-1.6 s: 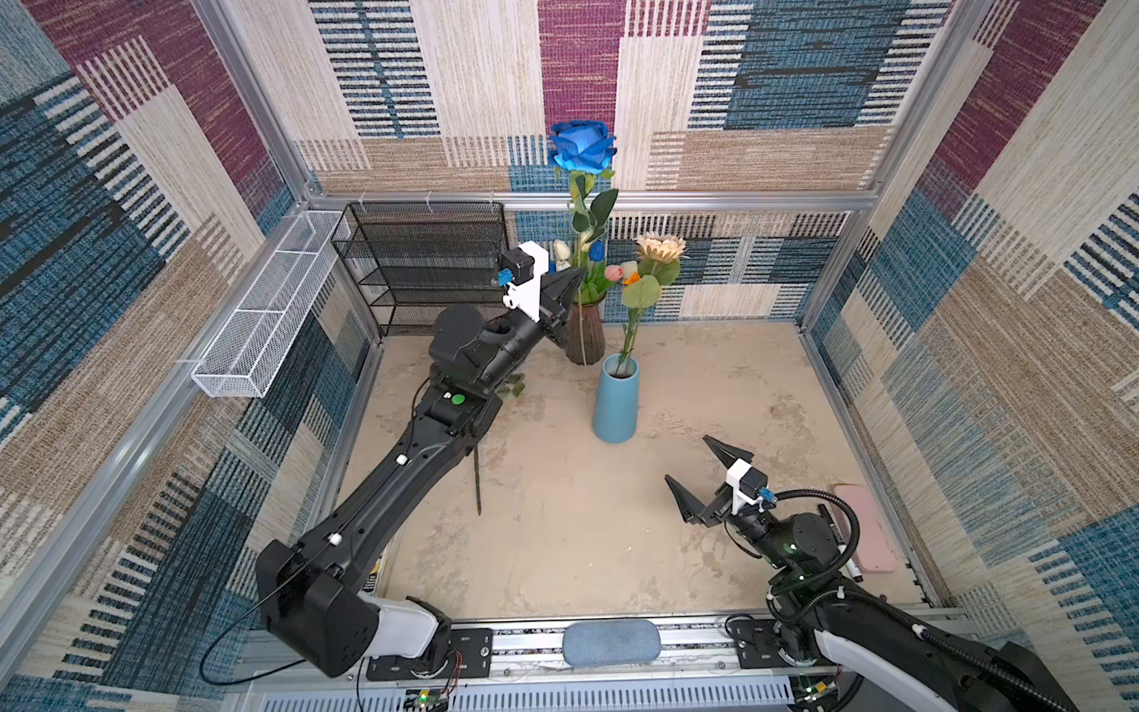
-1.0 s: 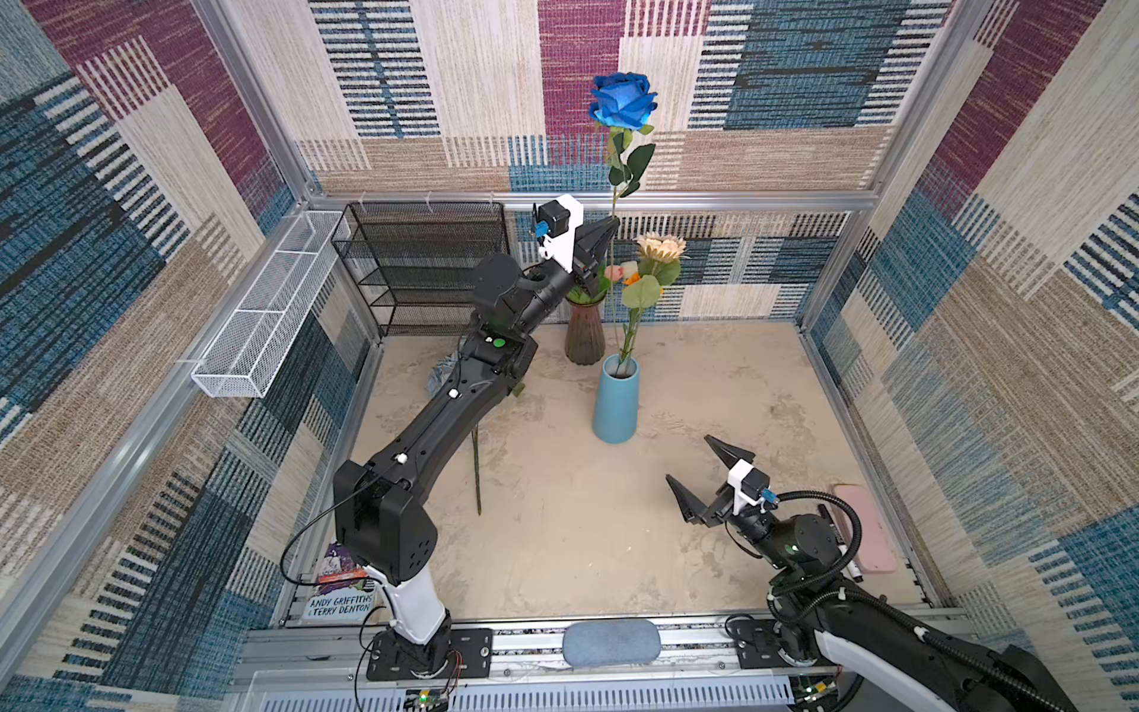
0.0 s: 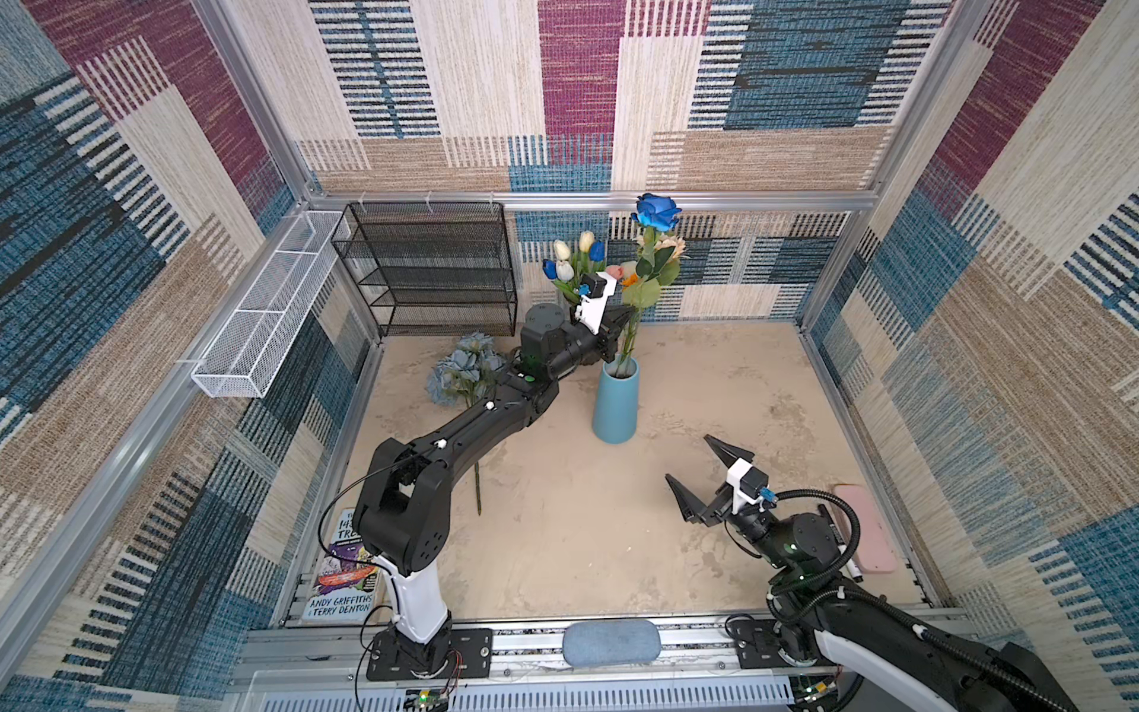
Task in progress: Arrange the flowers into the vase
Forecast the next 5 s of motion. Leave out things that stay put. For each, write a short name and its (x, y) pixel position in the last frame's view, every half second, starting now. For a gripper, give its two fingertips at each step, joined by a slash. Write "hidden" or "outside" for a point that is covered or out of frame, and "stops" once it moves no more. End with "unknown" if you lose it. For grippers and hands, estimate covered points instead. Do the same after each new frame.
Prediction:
pale blue rose bouquet: (473, 395) (473, 395) (473, 395) (473, 395) (473, 395) (472, 395) (469, 391) (504, 345) (532, 261) (566, 244) (593, 257)
left gripper: (628, 304)/(634, 310) (612, 310)/(629, 321) (558, 335)/(584, 348) (481, 391)/(509, 397) (465, 427)/(489, 427) (469, 430)/(480, 430) (464, 432)/(473, 432) (495, 408)/(502, 409) (550, 316)/(557, 319) (586, 294)/(593, 298) (603, 305)/(610, 309)

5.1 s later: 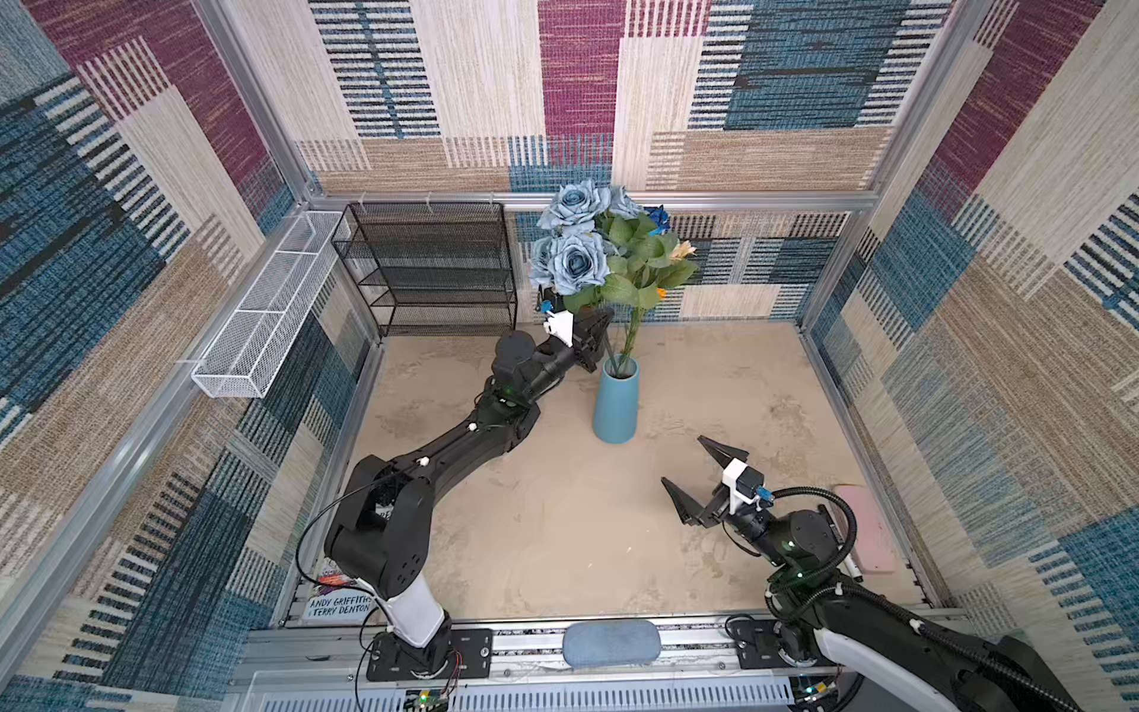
dark blue rose: (643, 278) (648, 275) (651, 274) (652, 274) (653, 274) (653, 274) (650, 273) (647, 271) (697, 256) (760, 239) (739, 229)
pale blue rose bouquet: (598, 260) (619, 285) (624, 304) (624, 322) (624, 329) (623, 328) (620, 328) (626, 328) (666, 299) (714, 263) (695, 257)
teal vase: (616, 401) (616, 401) (616, 401) (616, 401) (616, 401) (616, 401) (614, 401) (618, 399) (646, 373) (680, 342) (672, 332)
peach flower stem: (655, 295) (655, 295) (654, 295) (652, 295) (651, 295) (651, 295) (650, 295) (650, 293) (699, 278) (760, 260) (743, 249)
left gripper: (605, 308)/(612, 311) (617, 333)/(624, 338) (605, 346)/(622, 355) (587, 356)/(616, 370) (572, 374)/(607, 390) (558, 398)/(595, 414) (555, 404)/(593, 420) (554, 403)/(593, 417) stops
right gripper: (660, 477)/(698, 436) (660, 476)/(698, 436) (645, 455)/(683, 420) (625, 430)/(664, 400) (609, 411)/(648, 385) (595, 395)/(635, 374) (593, 387)/(632, 371) (600, 385)/(635, 370) (632, 354)/(666, 345) (669, 317)/(705, 313) (660, 307)/(695, 304)

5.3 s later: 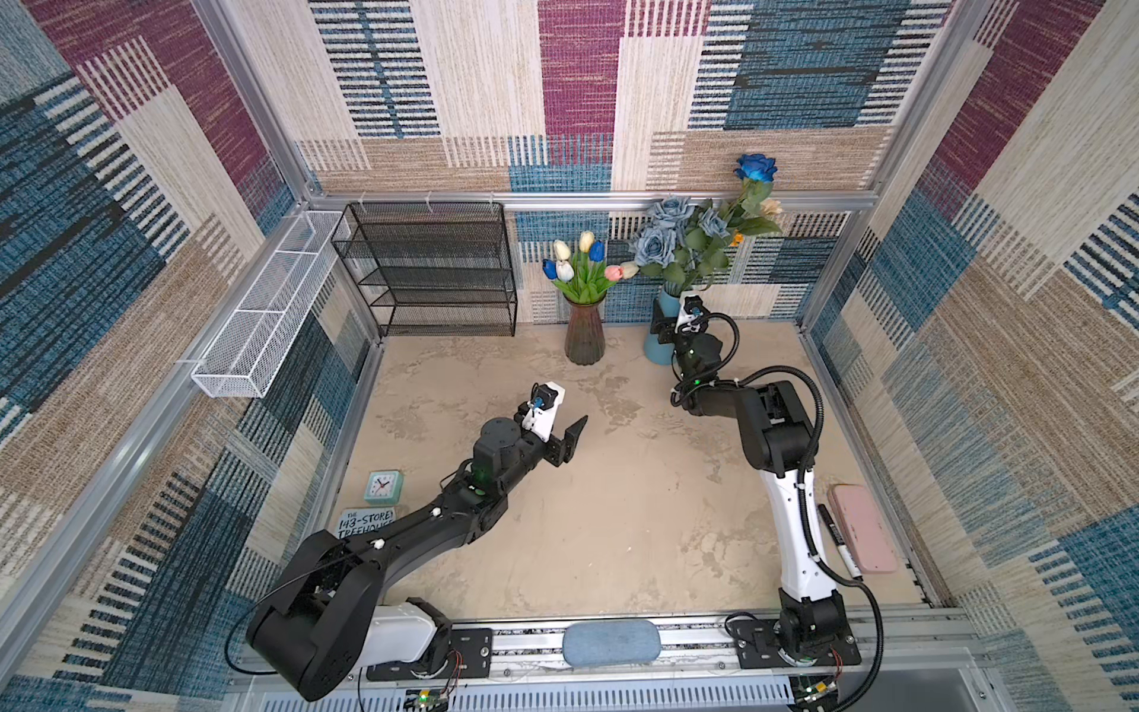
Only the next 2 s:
left gripper: (546, 402)/(587, 417) (513, 399)/(559, 406) (481, 395)/(530, 395) (461, 411)/(510, 411) (440, 426)/(490, 426)
right gripper: (655, 301)/(689, 299) (674, 320)/(715, 316) (692, 338)/(740, 333) (709, 366)/(757, 363) (725, 395)/(774, 392)

